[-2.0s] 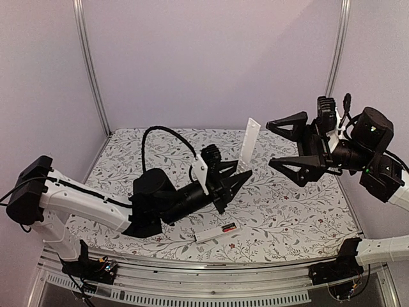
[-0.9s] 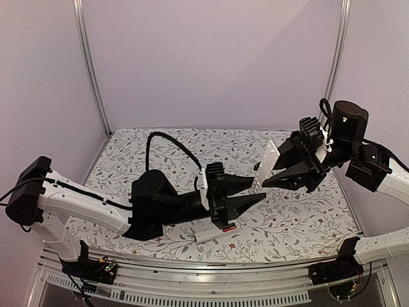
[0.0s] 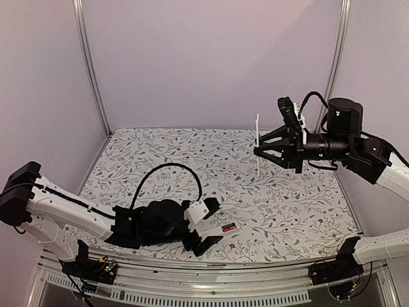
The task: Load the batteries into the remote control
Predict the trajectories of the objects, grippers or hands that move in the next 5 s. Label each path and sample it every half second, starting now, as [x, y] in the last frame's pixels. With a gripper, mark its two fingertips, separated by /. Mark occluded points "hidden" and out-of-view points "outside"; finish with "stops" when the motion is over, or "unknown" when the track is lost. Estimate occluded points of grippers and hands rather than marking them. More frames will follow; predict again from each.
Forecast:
white battery cover: [258, 145] [259, 158] [260, 162] [260, 163] [257, 165] [243, 184] [233, 213] [226, 235] [227, 240] stops
white remote control: [217, 233] [217, 233] [220, 235] [225, 243] stops
robot's left gripper: [206, 211]/[222, 237] [199, 224]/[213, 246] [211, 235]/[214, 242] [216, 240]/[217, 248] [221, 235]/[220, 256] [199, 206]/[208, 230] [166, 204]/[180, 206] [167, 220]/[181, 229] [172, 234]/[181, 252] [179, 246]/[185, 265] [181, 243]/[188, 263]
robot's right gripper: [255, 150]/[256, 143] [257, 162]/[258, 156] [257, 166]/[258, 159] [257, 168]/[258, 161] [254, 168]/[256, 162] [241, 183]/[244, 178] [226, 222]/[227, 216] [224, 240]/[225, 233] [224, 245]/[225, 238] stops

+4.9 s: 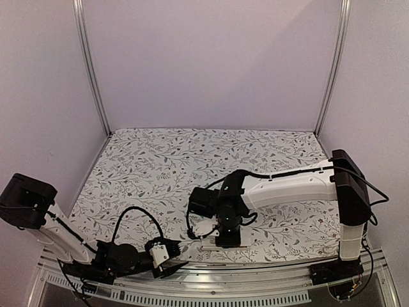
robot's left gripper: [181, 243]/[188, 263] [181, 242]/[188, 262] [181, 242]/[188, 262] [184, 241]/[193, 263] [202, 236]/[206, 262] [216, 236]/[215, 260] [220, 235]/[218, 253] [220, 240]/[219, 251] [220, 240]/[220, 247] [220, 237]/[220, 244] [220, 236]/[221, 243]
robot's right gripper: [225, 247]/[225, 240] [226, 249]/[226, 242] [225, 251]/[224, 240] [220, 250]/[219, 237] [232, 198]/[241, 186] [248, 199]/[261, 193] [251, 207]/[259, 204] [254, 223]/[260, 222] [254, 233]/[258, 233] [260, 238]/[260, 238] [259, 236]/[259, 236]

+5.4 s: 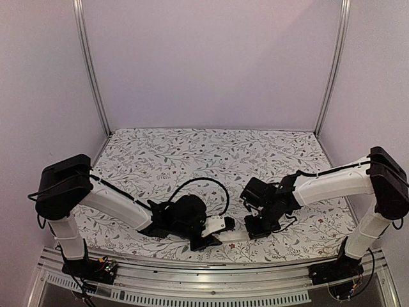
white battery cover: [228, 237] [228, 237] [228, 237] [228, 237] [228, 237] [228, 237] [227, 237] [225, 237] [225, 237] [225, 237] [224, 228]
white remote control: [228, 237] [228, 237] [228, 237] [228, 237] [228, 237] [228, 237] [227, 237] [225, 238] [225, 238] [225, 238] [223, 228]
robot's left gripper: [220, 236]/[221, 243] [219, 233]/[221, 247] [211, 235]/[212, 248] [209, 237]/[210, 245] [209, 237]/[210, 244] [207, 233]/[208, 249] [195, 235]/[198, 247] [191, 221]/[196, 234] [160, 189]/[179, 203] [156, 188]/[176, 202] [155, 188]/[175, 201]
robot's right gripper: [251, 237]/[251, 237] [259, 232]/[259, 232] [260, 232]/[260, 232] [256, 234]/[256, 234] [251, 239]/[251, 239] [260, 229]/[260, 229] [252, 234]/[252, 234] [255, 211]/[265, 207] [219, 237]/[215, 214] [210, 251]/[205, 232] [208, 243]/[206, 236]

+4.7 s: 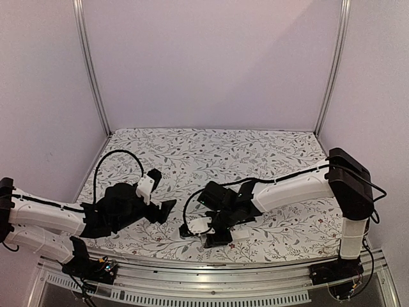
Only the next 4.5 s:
white battery cover: [225, 237] [222, 219] [218, 189] [215, 164] [215, 153] hidden hidden hidden hidden hidden
white remote control: [225, 237] [222, 220] [218, 190] [214, 164] [213, 153] [173, 162] [157, 187] [159, 195] stops
robot's left gripper: [156, 188]/[175, 201] [155, 186]/[174, 199] [175, 177]/[191, 197] [211, 145]/[221, 162] [217, 155]/[220, 162] [172, 164]/[178, 164] [154, 191]/[160, 191] [155, 200]/[166, 201] [149, 193]/[170, 195] [112, 168]/[134, 162]
robot's right gripper: [207, 247]/[204, 233] [205, 238]/[204, 231] [194, 157]/[195, 149] [195, 139]/[195, 130] [199, 143]/[200, 126] [213, 131]/[238, 117] [217, 142]/[242, 128] [216, 145]/[241, 130] [220, 144]/[245, 130] [294, 147]/[314, 151]

